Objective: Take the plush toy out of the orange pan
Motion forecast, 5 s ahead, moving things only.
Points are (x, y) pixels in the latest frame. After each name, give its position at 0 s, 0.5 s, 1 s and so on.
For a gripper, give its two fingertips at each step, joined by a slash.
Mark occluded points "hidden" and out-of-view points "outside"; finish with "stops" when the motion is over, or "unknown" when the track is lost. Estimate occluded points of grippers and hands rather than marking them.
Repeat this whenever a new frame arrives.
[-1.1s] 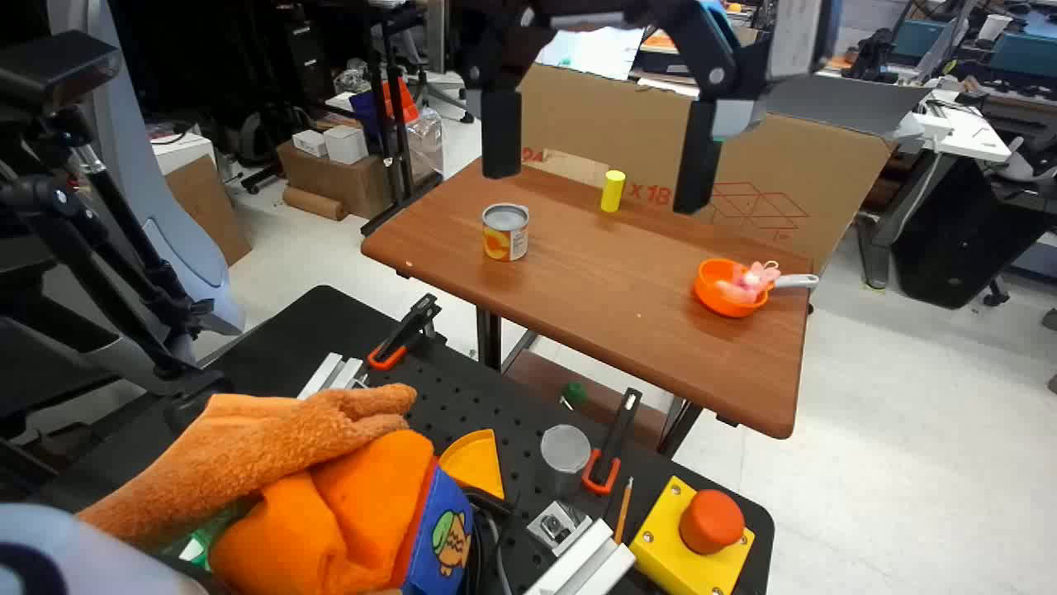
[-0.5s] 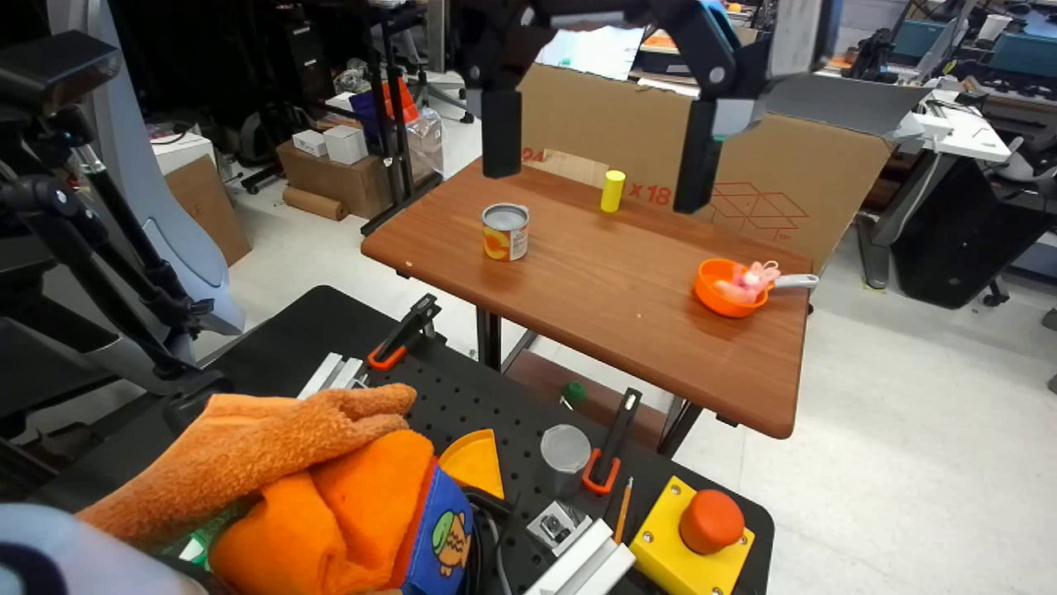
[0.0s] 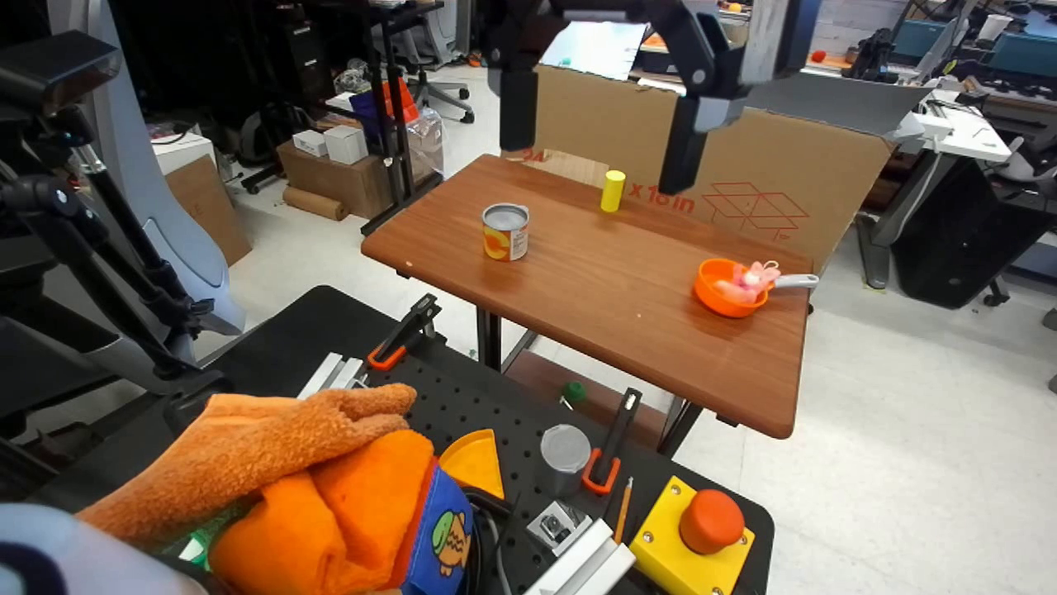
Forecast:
pink plush toy: (748, 283) (748, 283) (748, 283) (748, 283) (748, 283) (747, 283) (744, 283) (738, 281) (710, 263) (644, 262) (595, 288)
gripper: (668, 189)/(523, 151) (761, 154)/(664, 113) (827, 198)/(750, 157) (800, 248)/(745, 203) (776, 296)/(725, 252) (763, 302)/(721, 265) (748, 295)/(731, 280) (741, 296)/(732, 288) (720, 259)/(710, 252) (635, 271)/(626, 263) (590, 296)/(578, 286)

